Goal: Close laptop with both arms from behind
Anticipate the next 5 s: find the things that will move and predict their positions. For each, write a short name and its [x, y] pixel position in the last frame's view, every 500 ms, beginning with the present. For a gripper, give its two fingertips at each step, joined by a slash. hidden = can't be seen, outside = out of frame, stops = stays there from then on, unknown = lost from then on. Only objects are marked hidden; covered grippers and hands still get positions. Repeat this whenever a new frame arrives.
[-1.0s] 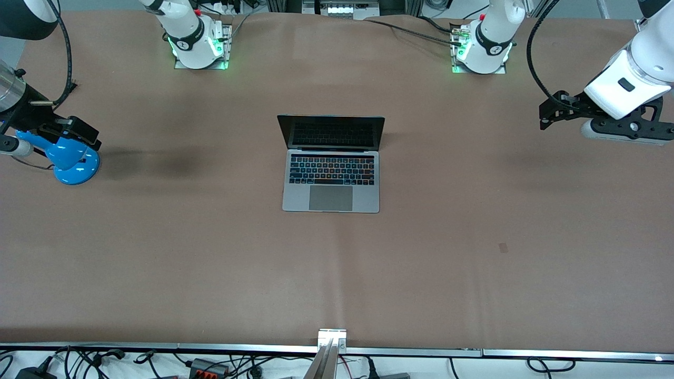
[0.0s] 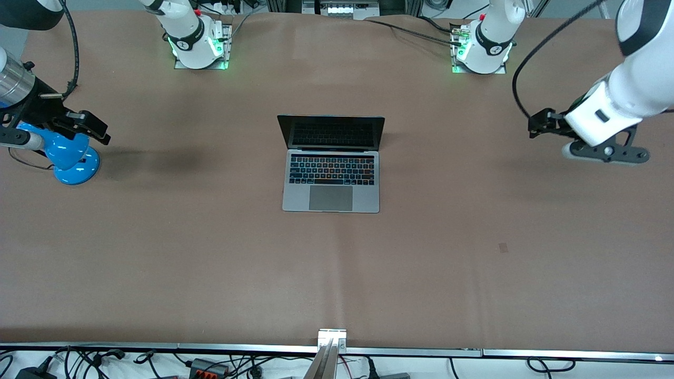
robot's left gripper: [532, 135]/[574, 140] [539, 131]/[554, 133] [524, 109]/[525, 109] [468, 78]/[469, 78] [408, 77]/[409, 77] [381, 86]/[381, 86] [369, 102]/[369, 102] [362, 117]/[362, 117] [362, 132]/[362, 132] [368, 158]/[368, 158] [370, 185]/[370, 185]
robot's right gripper: [74, 136]/[107, 141] [115, 135]/[118, 136] [165, 128]/[166, 128] [201, 121]/[201, 121] [236, 115]/[236, 115] [260, 106]/[260, 106] [271, 110]/[271, 110] [284, 111]/[284, 111] [292, 114]/[292, 114] [291, 135]/[291, 135] [295, 154]/[296, 154]

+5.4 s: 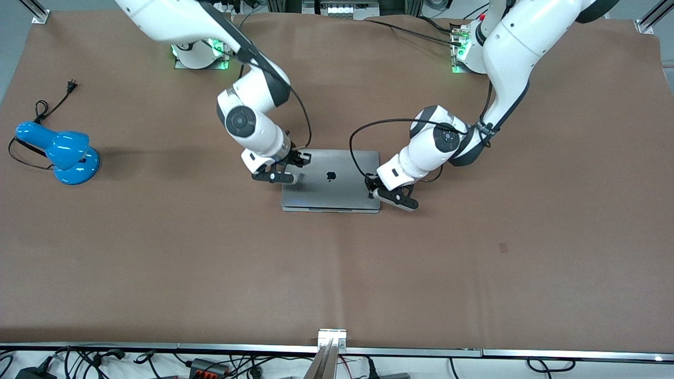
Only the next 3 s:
robot's left gripper: [369, 196]/[369, 196] [368, 199]/[368, 199] [369, 202]/[369, 202] [389, 193]/[389, 193] [452, 172]/[453, 173] [506, 165]/[524, 167] [538, 146]/[579, 145]
robot's right gripper: [300, 165]/[300, 165] [303, 172]/[303, 172] [298, 178]/[299, 178] [244, 183]/[244, 183] [166, 171]/[166, 171] [110, 151]/[112, 151] [88, 147]/[116, 146]

